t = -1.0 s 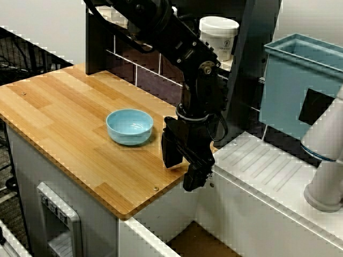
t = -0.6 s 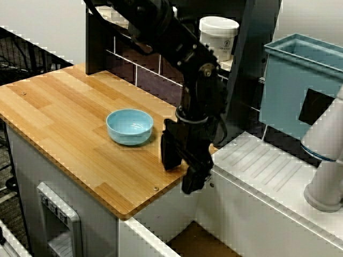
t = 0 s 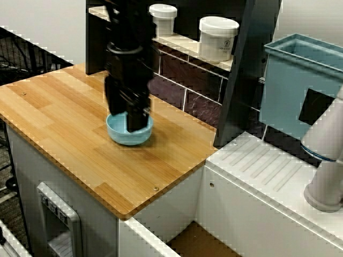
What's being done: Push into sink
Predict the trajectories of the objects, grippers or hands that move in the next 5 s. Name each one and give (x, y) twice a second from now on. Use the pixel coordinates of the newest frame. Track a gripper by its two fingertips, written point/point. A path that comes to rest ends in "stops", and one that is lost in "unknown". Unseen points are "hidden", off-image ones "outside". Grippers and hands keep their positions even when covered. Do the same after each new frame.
light blue bowl: (130, 127) (130, 127) (130, 127) (141, 137) (159, 155) (182, 200) (216, 243) (236, 248) stops
black robot gripper: (116, 112)/(134, 130) (98, 93)/(114, 109) (90, 86)/(104, 101) (101, 101)/(115, 117) (125, 130)/(141, 147) (145, 134)/(162, 152) (167, 145)/(186, 165) (184, 157)/(204, 180) (188, 162)/(208, 186) stops

